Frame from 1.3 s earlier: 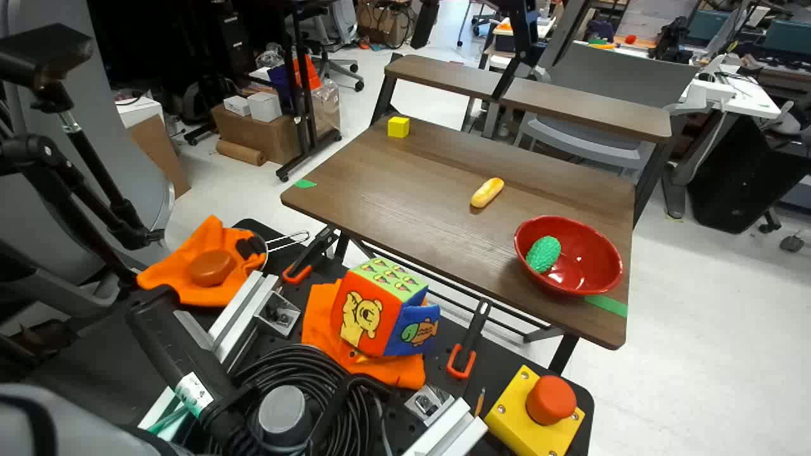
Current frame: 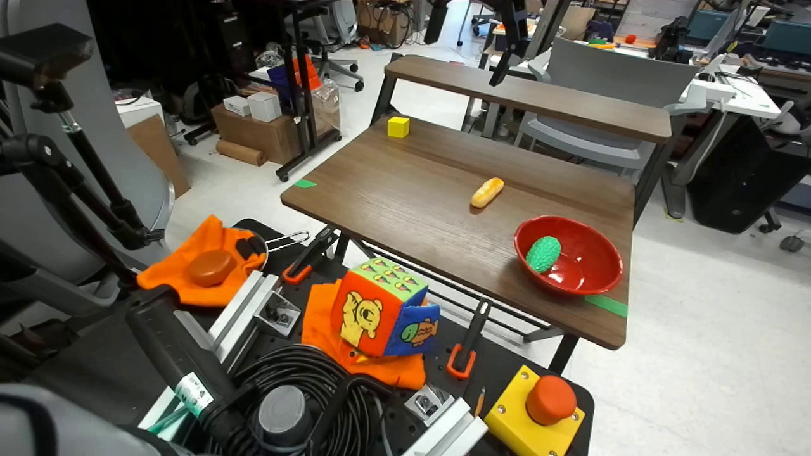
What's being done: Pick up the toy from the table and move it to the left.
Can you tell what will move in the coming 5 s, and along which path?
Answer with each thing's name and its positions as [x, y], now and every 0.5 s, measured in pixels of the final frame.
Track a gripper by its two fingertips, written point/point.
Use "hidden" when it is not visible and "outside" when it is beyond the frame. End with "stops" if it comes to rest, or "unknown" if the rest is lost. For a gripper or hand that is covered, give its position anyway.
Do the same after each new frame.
yellow toy bread loaf: [487, 193] [487, 193] [487, 193] [487, 193] [487, 193] [484, 191] [479, 183] [439, 158] [386, 164] [363, 181] [362, 181]
gripper: [494, 84]/[434, 47] [511, 112]/[465, 87] [515, 143]/[475, 121] [515, 166]/[478, 148] [507, 191]/[472, 176] [499, 199]/[473, 188] [490, 190]/[477, 184] [451, 158]/[438, 153] [389, 167]/[375, 163] [373, 184]/[354, 179] [388, 173]/[352, 163]

